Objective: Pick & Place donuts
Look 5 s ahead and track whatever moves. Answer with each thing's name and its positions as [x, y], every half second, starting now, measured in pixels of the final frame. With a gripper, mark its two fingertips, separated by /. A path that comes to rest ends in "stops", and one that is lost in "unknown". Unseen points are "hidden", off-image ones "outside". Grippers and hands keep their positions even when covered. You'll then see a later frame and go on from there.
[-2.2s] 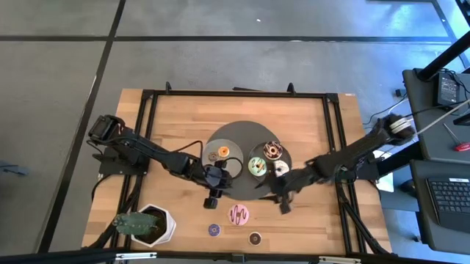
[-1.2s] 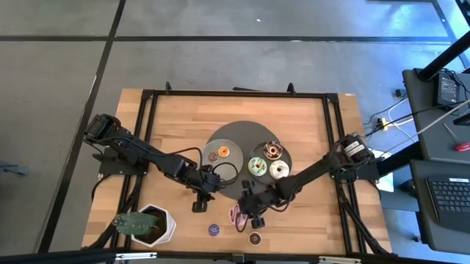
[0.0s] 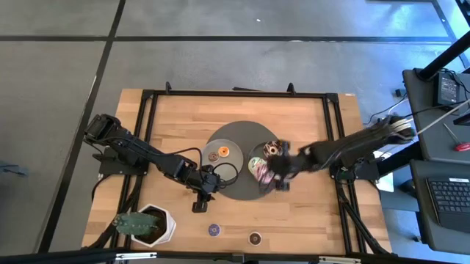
large pink striped donut: [264, 172] [268, 165] [270, 160] stops
robot's left gripper: [215, 193]/[215, 199] [217, 191]/[216, 196] [217, 190]/[216, 196] [217, 190]/[216, 196] [217, 190]/[216, 196] [218, 202]/[217, 207] [222, 211]/[220, 217] [217, 218]/[215, 224] [217, 223]/[215, 229] stops
robot's right gripper: [268, 167]/[268, 167] [274, 155]/[274, 155] [273, 156]/[273, 156] [272, 158]/[272, 157] [272, 157]/[273, 152] [274, 161]/[275, 154] stops

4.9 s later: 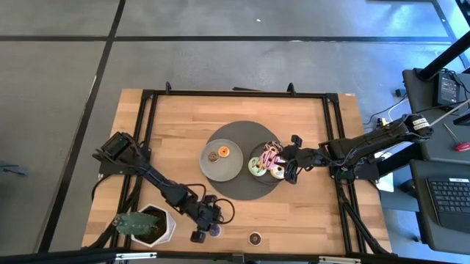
small purple donut: [215, 230] [221, 220] hidden hidden hidden hidden hidden hidden hidden [224, 161] [224, 161]
robot's left gripper: [217, 225]/[216, 229] [222, 216]/[222, 217] [225, 163]/[225, 163] [223, 158]/[224, 158] [224, 158]/[224, 159] [225, 157]/[225, 158] [224, 157]/[225, 158] [223, 156]/[226, 159] [234, 165]/[235, 169] [248, 189]/[248, 195] [245, 193]/[245, 198]
robot's right gripper: [274, 163]/[276, 156] [275, 163]/[276, 156] [275, 163]/[276, 156] [275, 163]/[276, 156] [275, 163]/[276, 156] [275, 163]/[276, 156] [275, 163]/[276, 156] [275, 163]/[276, 156] [273, 174]/[272, 167] [270, 177]/[269, 169] [265, 208]/[262, 200]

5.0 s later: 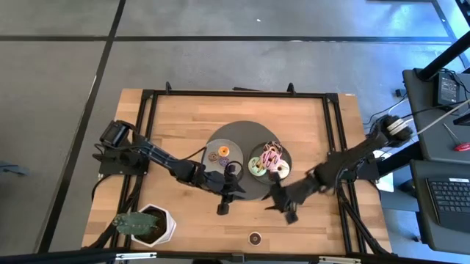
small chocolate donut: [255, 238] [255, 238] [255, 238] [253, 234] [246, 211] [241, 193] [242, 188] stops
robot's left gripper: [245, 193]/[245, 198] [235, 192]/[235, 197] [233, 196]/[232, 201] [229, 204]/[227, 208] [225, 201]/[223, 206] [221, 193]/[218, 198] [220, 187]/[218, 192] [221, 186]/[219, 192] [232, 180]/[230, 185] [244, 179]/[243, 184] [243, 182]/[243, 186]
robot's right gripper: [265, 208]/[262, 200] [256, 233]/[252, 226] [257, 236]/[253, 228] [254, 237]/[252, 230] [246, 221]/[245, 221] [238, 187]/[237, 185] [240, 188]/[239, 184] [247, 186]/[246, 179] [267, 168]/[267, 161] [277, 165]/[277, 157] [276, 166]/[275, 159]

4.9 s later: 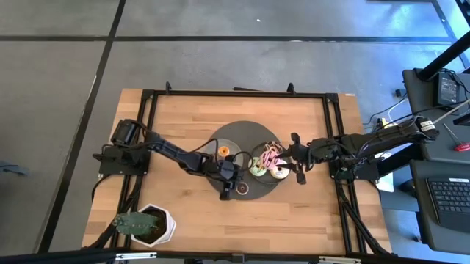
robot's left gripper: [243, 181]/[243, 185] [246, 185]/[246, 189] [245, 184]/[245, 187] [246, 182]/[246, 186] [245, 179]/[246, 188] [244, 182]/[244, 188] [244, 183]/[245, 185] [227, 159]/[227, 159] [221, 153]/[221, 153] stops

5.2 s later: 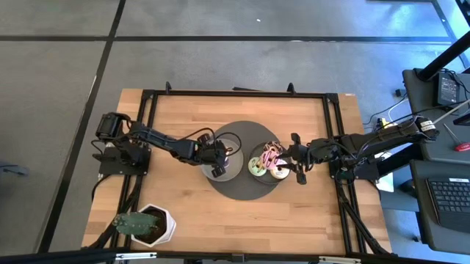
robot's left gripper: [221, 152]/[222, 155] [218, 149]/[220, 152] [224, 161]/[223, 165] [202, 150]/[202, 153] [193, 145]/[192, 148] [190, 141]/[189, 145] [183, 141]/[182, 144] [182, 125]/[183, 128] [184, 128]/[184, 131] stops
robot's right gripper: [276, 166]/[276, 159] [276, 166]/[276, 159] [286, 173]/[284, 166] [300, 156]/[299, 149] [303, 150]/[302, 144] [299, 151]/[298, 145] [301, 149]/[301, 143] [301, 146]/[301, 139] [296, 146]/[296, 139] stops

